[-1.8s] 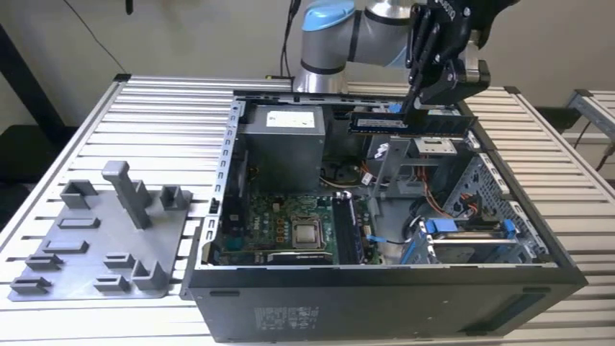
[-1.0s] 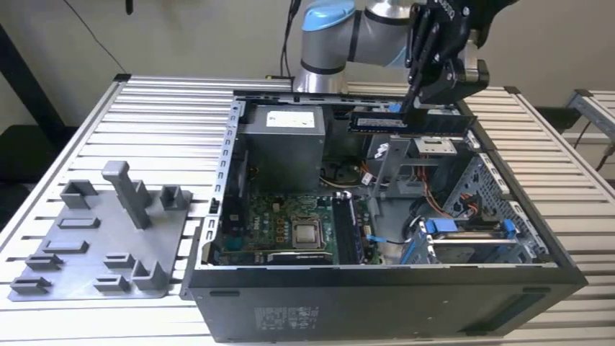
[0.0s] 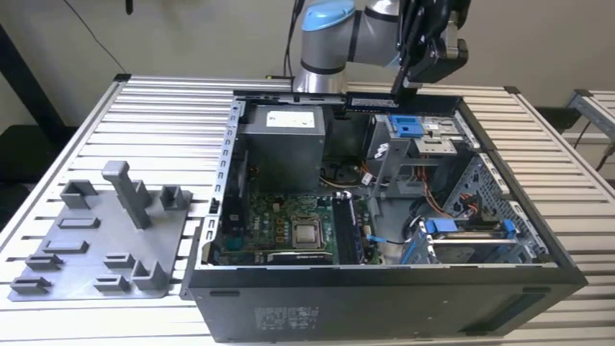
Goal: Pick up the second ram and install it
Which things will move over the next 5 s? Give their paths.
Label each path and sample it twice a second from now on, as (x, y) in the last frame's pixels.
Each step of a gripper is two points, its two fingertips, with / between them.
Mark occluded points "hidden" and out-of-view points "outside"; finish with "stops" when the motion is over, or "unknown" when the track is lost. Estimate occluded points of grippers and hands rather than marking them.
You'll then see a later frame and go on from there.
RAM stick: (403, 104) (398, 94) (394, 87) (392, 81) (391, 80) (391, 80) (390, 80) (385, 80) (383, 80) stops
gripper: (401, 95)/(401, 97) (396, 86)/(397, 88) (393, 78)/(393, 80) (390, 72)/(390, 74) (389, 71)/(390, 73) (389, 71)/(389, 73) (389, 71)/(389, 73) (383, 71)/(383, 73) stops

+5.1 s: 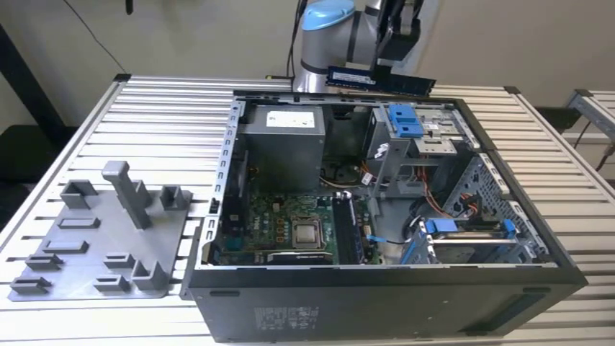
RAM stick: (380, 82) (379, 84) (378, 86) (377, 88) (376, 90) (375, 93) (375, 95) (375, 97) (375, 98) stops
gripper: (378, 73)/(378, 75) (375, 75)/(375, 76) (374, 77)/(374, 78) (374, 79)/(374, 80) (374, 81)/(373, 83) (374, 84)/(373, 85) (374, 86)/(373, 87) (374, 88)/(373, 89) (373, 90)/(372, 91) stops

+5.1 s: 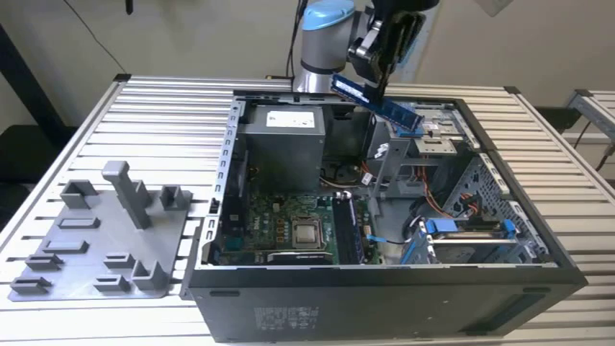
RAM stick: (375, 102) (374, 103) (374, 105) (374, 106) (374, 107) (374, 108) (373, 110) (373, 112) (373, 113) stops
gripper: (372, 94)/(371, 95) (372, 95)/(371, 96) (371, 97)/(370, 98) (372, 98)/(371, 99) (372, 99)/(371, 100) (373, 100)/(371, 101) (373, 102)/(371, 102) (373, 104)/(371, 104) (373, 106)/(371, 106) stops

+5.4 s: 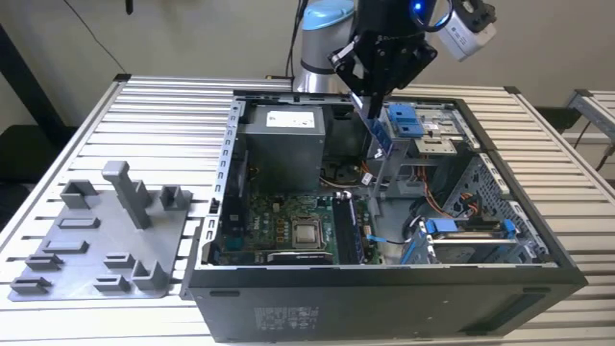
RAM stick: (371, 119) (370, 122) (370, 125) (369, 127) (368, 129) (367, 132) (366, 135) (366, 140) (364, 146) (363, 153) (361, 158)
gripper: (371, 111)/(369, 111) (371, 113)/(369, 114) (370, 116)/(367, 116) (368, 118)/(366, 118) (367, 120)/(365, 121) (367, 123)/(365, 124) (367, 126)/(365, 126) (366, 131)/(364, 131) (365, 137)/(363, 138) (364, 144)/(361, 144) (362, 150)/(360, 150)

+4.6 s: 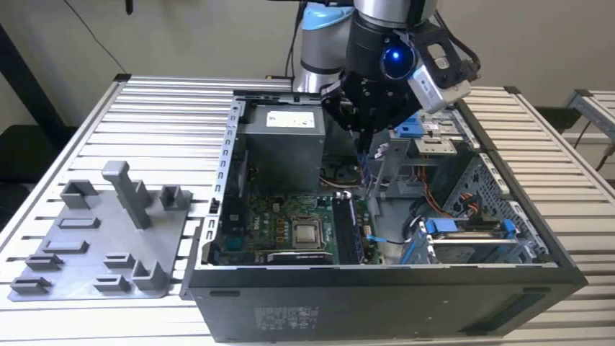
RAM stick: (362, 154) (360, 159) (359, 164) (358, 169) (357, 174) (356, 178) (355, 182) (354, 186) (353, 190) (352, 193) (352, 196)
gripper: (363, 145)/(361, 145) (361, 151)/(359, 151) (359, 156)/(357, 156) (358, 161)/(356, 161) (357, 166)/(355, 166) (356, 171)/(354, 171) (355, 176)/(353, 176) (354, 180)/(352, 181) (354, 184)/(352, 184) stops

